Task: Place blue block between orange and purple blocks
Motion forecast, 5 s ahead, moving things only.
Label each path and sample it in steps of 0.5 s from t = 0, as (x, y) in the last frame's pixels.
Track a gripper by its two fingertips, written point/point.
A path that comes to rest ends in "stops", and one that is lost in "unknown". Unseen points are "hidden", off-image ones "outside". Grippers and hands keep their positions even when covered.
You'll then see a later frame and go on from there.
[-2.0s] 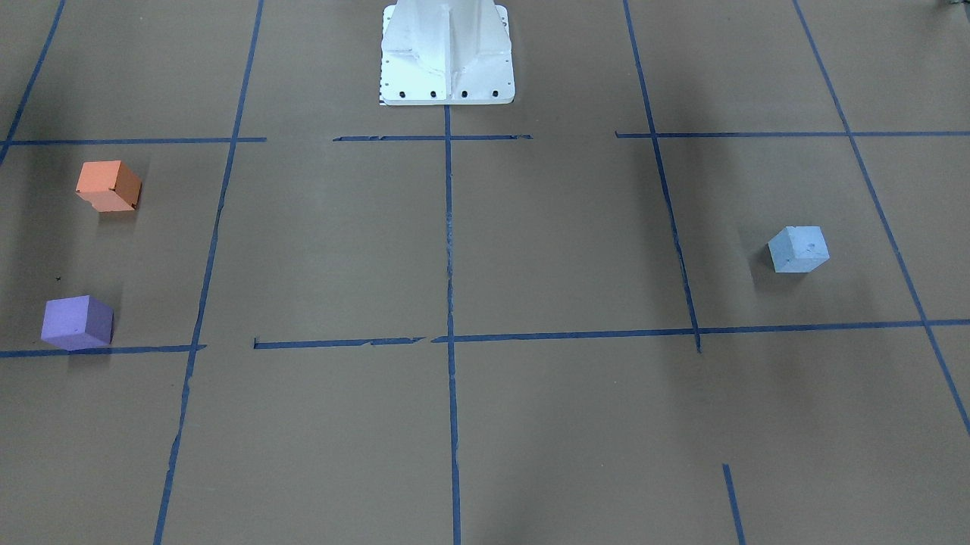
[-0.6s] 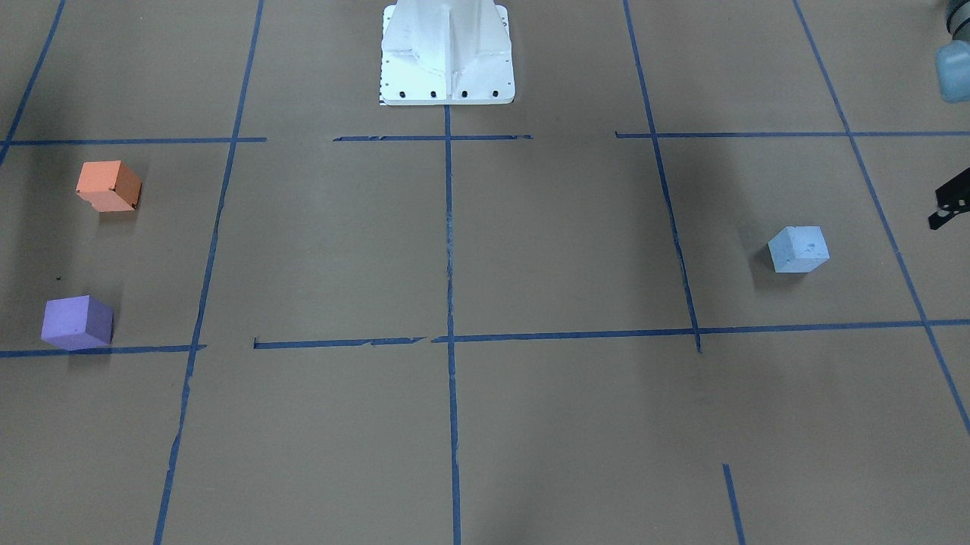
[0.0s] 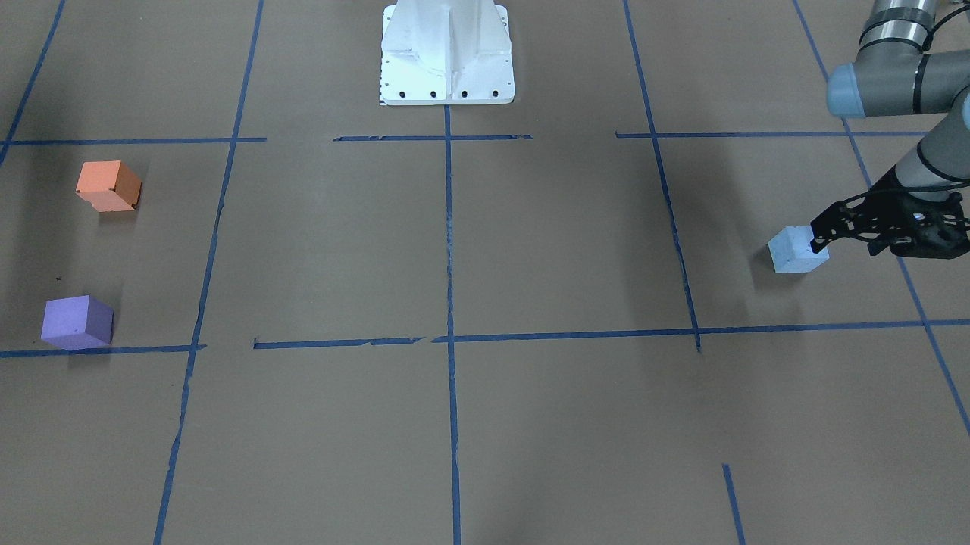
light blue block: (799, 250) (799, 250) (799, 250) (752, 250) (650, 251) (547, 251) (506, 248) (472, 245) (459, 244) stops
robot's left gripper: (868, 253)/(815, 250) (828, 255)/(778, 253) (818, 254)/(771, 252) (795, 254)/(764, 252) (717, 261)/(682, 259) (562, 252)/(528, 252) (483, 245)/(450, 245) (474, 245)/(440, 247) (503, 253)/(448, 255) (657, 245)/(595, 243) (851, 242)/(783, 233)
robot's right gripper: outside outside outside outside outside outside outside outside outside outside (178, 229)/(111, 246)

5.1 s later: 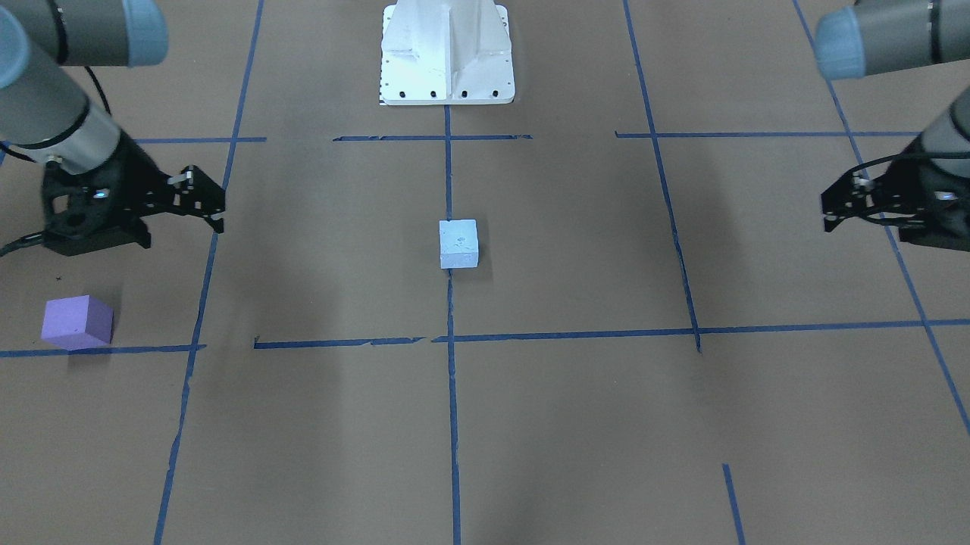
light blue block: (459, 244) (459, 244) (459, 244) (459, 244) (458, 244) (456, 246) (426, 250) (324, 254) (159, 243) (73, 238) (69, 238)
robot's left gripper: (892, 237)/(823, 228) outside outside stops
robot's right gripper: (216, 229)/(149, 244) (350, 208)/(288, 218) (456, 226)/(397, 230) (489, 237)/(434, 239) (479, 237)/(427, 240) (479, 247)/(431, 250) (465, 257)/(432, 258) (344, 257)/(306, 260) (155, 243)/(112, 251) (85, 231)/(45, 238) (106, 246)/(70, 249)

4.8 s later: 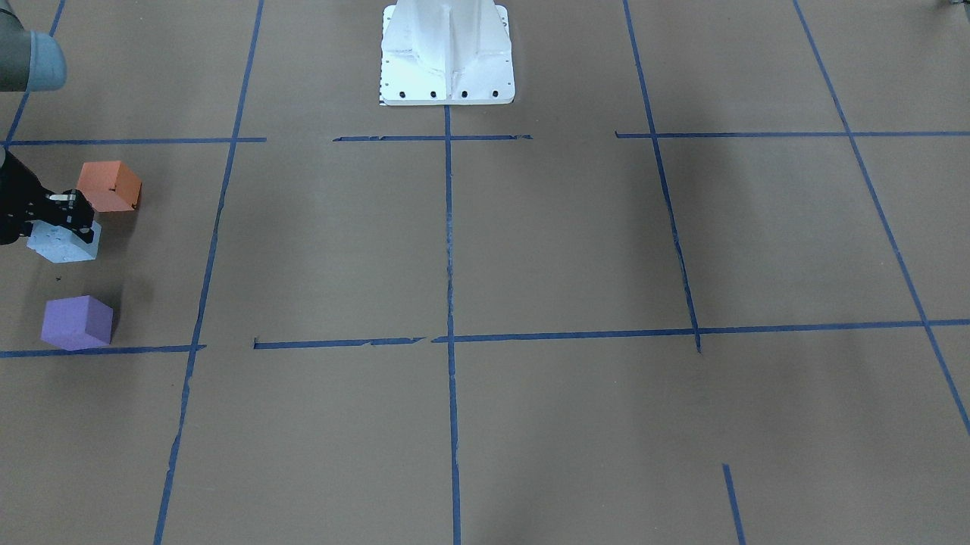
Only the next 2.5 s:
light blue block: (65, 238) (75, 240) (85, 242) (94, 244) stops
robot's right gripper: (93, 240)/(55, 244) (116, 248)/(81, 252) (126, 240)/(70, 247) (28, 232)/outside outside outside

